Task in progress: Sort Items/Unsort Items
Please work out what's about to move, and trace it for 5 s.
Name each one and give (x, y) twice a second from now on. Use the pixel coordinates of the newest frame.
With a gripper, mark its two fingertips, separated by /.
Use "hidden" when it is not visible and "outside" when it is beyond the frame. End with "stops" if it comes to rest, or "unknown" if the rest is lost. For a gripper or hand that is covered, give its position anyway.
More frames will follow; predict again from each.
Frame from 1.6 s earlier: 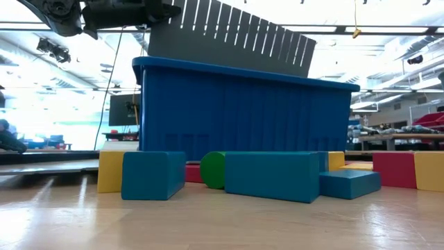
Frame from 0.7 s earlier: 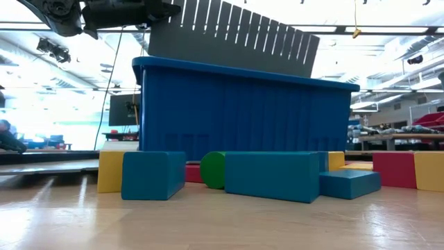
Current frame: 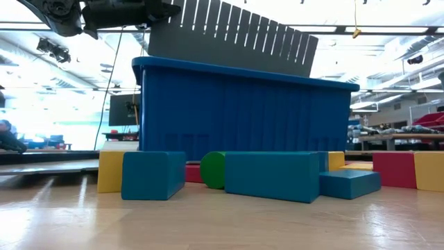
gray slotted divider: (230, 42) (230, 42) (230, 44) (229, 46) (229, 48) (229, 51) (229, 53) (228, 56) (227, 59) (226, 63) (225, 63)
robot's left gripper: (180, 7)/(180, 7) (180, 7)/(180, 7) (181, 11)/(181, 11) (181, 11)/(181, 11) (182, 12)/(182, 12) (181, 14)/(182, 14) (179, 24)/(183, 23) (173, 26)/(178, 26) (159, 19)/(163, 19) (148, 11)/(152, 10) (146, 9)/(150, 8)
robot's right gripper: outside outside outside (248, 12)/(248, 12) (246, 25)/(245, 24) (245, 30)/(244, 30) (246, 32)/(246, 32) (247, 32)/(247, 32) (247, 36)/(247, 36) (245, 43)/(245, 43) (249, 45)/(249, 45)

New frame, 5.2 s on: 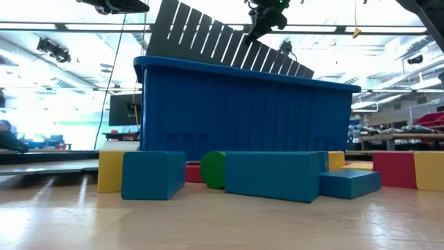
gray slotted divider: (225, 62) (224, 68) (224, 69) (224, 69) (224, 69) (219, 69) (207, 70) (197, 68) (193, 50) (193, 44) (189, 53)
robot's left gripper: (146, 10)/(150, 9) (147, 12)/(150, 11) (153, 22)/(156, 22) (155, 26)/(160, 26) (170, 37)/(173, 38) (175, 28)/(175, 28) (173, 34)/(173, 34) (168, 29)/(168, 29) (164, 2)/(164, 2) outside (158, 20)/(158, 20)
robot's right gripper: (250, 46)/(250, 46) (248, 54)/(248, 54) (249, 54)/(249, 54) (248, 54)/(248, 54) (248, 54)/(248, 54) (245, 45)/(245, 45) (244, 40)/(244, 40) (266, 12)/(267, 13) (275, 42)/(274, 45) (291, 81)/(292, 81) (294, 77)/(295, 77)

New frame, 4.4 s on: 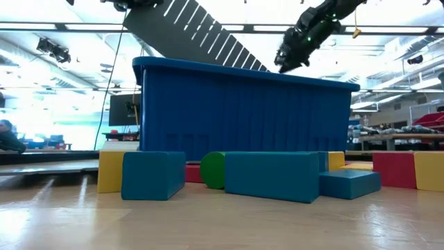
gray slotted divider: (194, 42) (190, 51) (185, 60) (191, 62) (212, 54) (216, 51) (216, 50) (216, 50) (218, 50) (227, 45) (246, 33)
robot's left gripper: outside (159, 15)/(159, 15) (164, 32)/(164, 32) (169, 15)/(169, 15) (181, 18)/(180, 15) (186, 2)/(185, 1) outside outside outside outside (130, 9)/(130, 9)
robot's right gripper: (280, 74)/(282, 75) (300, 82)/(301, 82) (279, 65)/(279, 65) (275, 63)/(275, 63) (274, 63)/(274, 63) (258, 32)/(258, 32) (243, 2)/(243, 3) (230, 15)/(229, 18) (227, 41)/(227, 41) (231, 26)/(231, 26) outside

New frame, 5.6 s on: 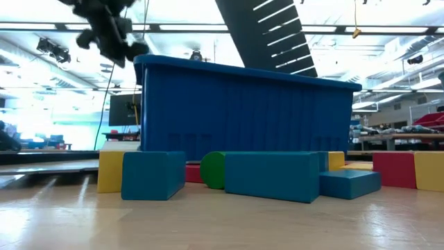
gray slotted divider: (264, 17) (272, 21) (280, 9) (310, 6) (330, 43) (332, 61) (330, 57) (326, 49) (329, 52) (334, 60) (329, 48)
robot's left gripper: (125, 69)/(125, 69) (145, 92)/(145, 92) (159, 92)/(159, 92) (157, 71)/(157, 71) (151, 89)/(151, 89) (153, 89)/(153, 89) (158, 84)/(158, 84) (159, 48)/(159, 48) (144, 50)/(144, 50) (147, 83)/(147, 83) (157, 64)/(157, 64)
robot's right gripper: outside outside outside outside (308, 3)/(308, 3) (303, 11)/(303, 11) (291, 4)/(291, 4) outside outside (296, 2)/(296, 2) outside

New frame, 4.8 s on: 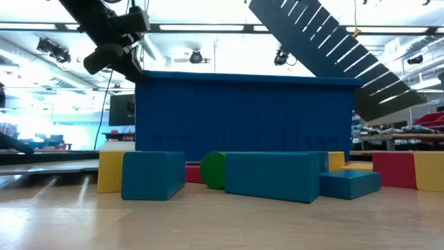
gray slotted divider: (334, 59) (320, 31) (294, 14) (267, 18) (254, 18) (242, 18) (245, 12) (221, 19) (225, 28) (233, 29) (235, 26)
robot's left gripper: (148, 82)/(148, 82) (171, 15)/(171, 15) outside outside outside outside outside (177, 3)/(177, 3) (177, 10)/(177, 10) (178, 8)/(178, 8) (178, 6)/(178, 6)
robot's right gripper: outside outside outside outside outside outside outside outside outside (252, 10)/(251, 7) (255, 24)/(255, 24)

